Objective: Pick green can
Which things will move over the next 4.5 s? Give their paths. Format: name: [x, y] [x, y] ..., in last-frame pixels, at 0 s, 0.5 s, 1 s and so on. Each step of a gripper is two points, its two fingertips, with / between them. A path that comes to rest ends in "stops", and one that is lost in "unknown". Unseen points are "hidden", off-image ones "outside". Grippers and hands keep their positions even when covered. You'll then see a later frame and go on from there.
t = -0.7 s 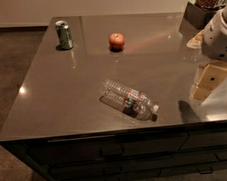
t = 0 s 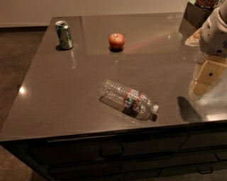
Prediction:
robot gripper: [194, 98]/[187, 43] [176, 76]/[174, 30] [151, 62]/[154, 22] [122, 54]/[131, 19] [94, 50]/[108, 19] [78, 46]/[94, 19] [62, 43]/[80, 18] [50, 40]/[70, 18] [46, 38]/[66, 18] [54, 31]/[65, 22]

